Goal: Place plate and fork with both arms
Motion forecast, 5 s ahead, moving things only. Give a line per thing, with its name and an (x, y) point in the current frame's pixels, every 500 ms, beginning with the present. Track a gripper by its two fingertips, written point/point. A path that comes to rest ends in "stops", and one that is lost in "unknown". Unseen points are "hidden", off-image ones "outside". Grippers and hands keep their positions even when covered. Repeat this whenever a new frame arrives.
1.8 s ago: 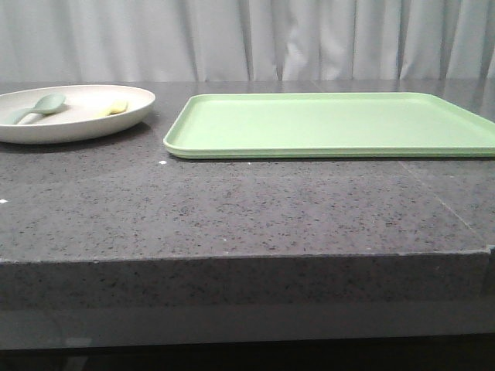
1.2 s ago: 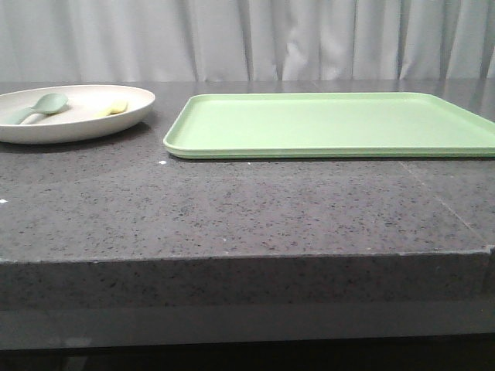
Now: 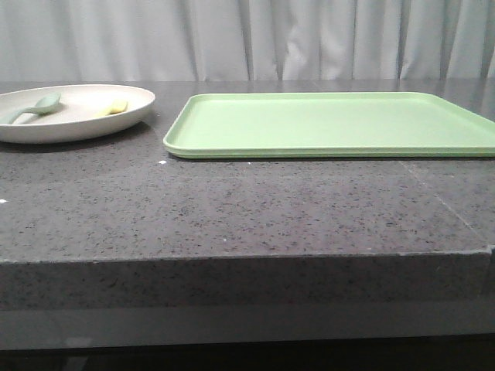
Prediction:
cream round plate: (67, 114) (67, 114) (67, 114) (67, 114) (67, 114) (67, 114) (67, 114) (67, 114) (67, 114) (68, 112) (116, 90)
yellow plastic fork: (110, 111) (110, 111) (110, 111) (110, 111) (110, 111) (110, 111) (110, 111) (110, 111) (110, 111) (110, 110) (160, 88)
pale green spoon: (35, 109) (35, 109) (35, 109) (35, 109) (35, 109) (35, 109) (35, 109) (35, 109) (35, 109) (35, 108) (85, 85)
robot's left gripper: outside outside outside outside outside outside outside outside outside outside (6, 84)/(7, 83)

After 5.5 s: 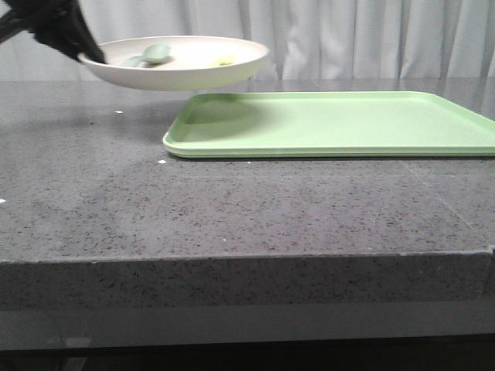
cream round plate: (174, 63) (272, 74) (318, 105) (311, 107) stops
yellow plastic fork: (220, 63) (307, 76) (349, 108) (340, 109) stops
pale green spoon: (145, 59) (234, 70) (280, 99) (274, 103) (273, 104) stops
robot's left gripper: (92, 62)/(94, 61) (186, 75)/(187, 74) (228, 103)/(230, 102) (222, 104)/(227, 101) (193, 79)/(221, 73) outside outside outside outside outside outside
robot's right gripper: outside outside outside outside outside outside outside (396, 9)/(448, 14) (346, 51)/(392, 51) (328, 73)/(365, 73) (337, 94)/(368, 94)

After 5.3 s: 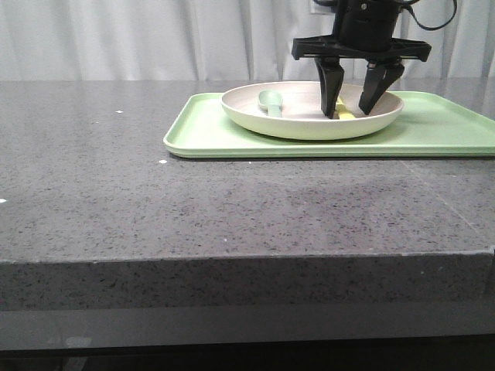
yellow plastic fork: (343, 111) (345, 112) (349, 74) (353, 40) hidden (449, 86) (435, 121) (433, 125) stops
robot's right gripper: (334, 103)/(365, 104) (339, 104)/(355, 104) (337, 86)/(349, 86) outside outside (431, 96)/(444, 96) (421, 111)/(444, 112) (426, 64)/(462, 66) outside outside outside

